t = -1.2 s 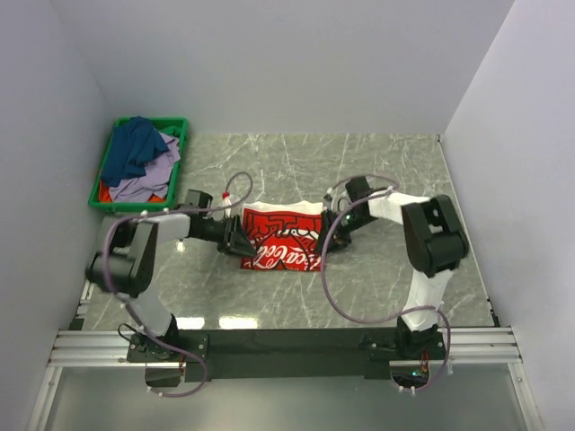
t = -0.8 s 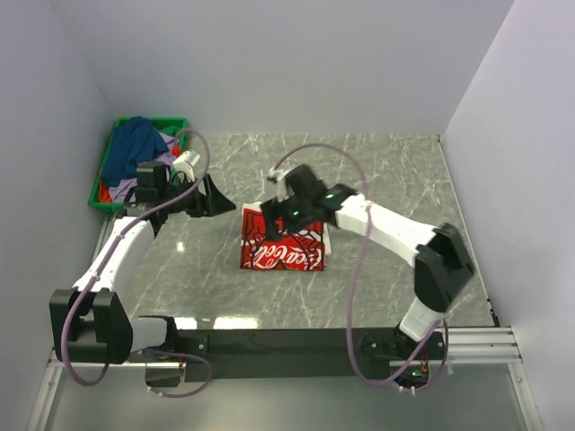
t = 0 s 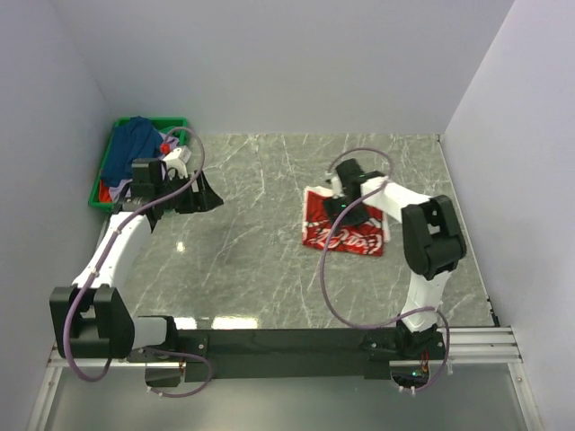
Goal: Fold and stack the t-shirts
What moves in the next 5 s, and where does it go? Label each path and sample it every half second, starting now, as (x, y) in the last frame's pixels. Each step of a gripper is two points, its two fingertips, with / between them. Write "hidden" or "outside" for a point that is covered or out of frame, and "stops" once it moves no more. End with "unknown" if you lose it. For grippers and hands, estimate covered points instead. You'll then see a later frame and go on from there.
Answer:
red and white Coca-Cola t-shirt: (345, 222) (373, 216) (390, 211) (392, 193) (399, 170) (402, 162) stops
robot's left gripper: (204, 203)/(222, 201) (205, 196)/(223, 195) (205, 187)/(223, 187) (203, 185)/(222, 185) (194, 183)/(214, 182) (194, 183)/(213, 182) (194, 184)/(213, 184) (192, 184)/(211, 183) (191, 185)/(211, 184) (191, 183)/(214, 182) (219, 193)/(242, 198)
robot's right gripper: (336, 235)/(355, 227) (390, 217)/(409, 209) (388, 231)/(407, 226) (390, 214)/(404, 215) (399, 185)/(412, 186) (404, 179)/(420, 181) (409, 162)/(426, 161) (396, 190)/(405, 190) (386, 185)/(394, 184) (370, 187)/(391, 185) (356, 212)/(378, 208)

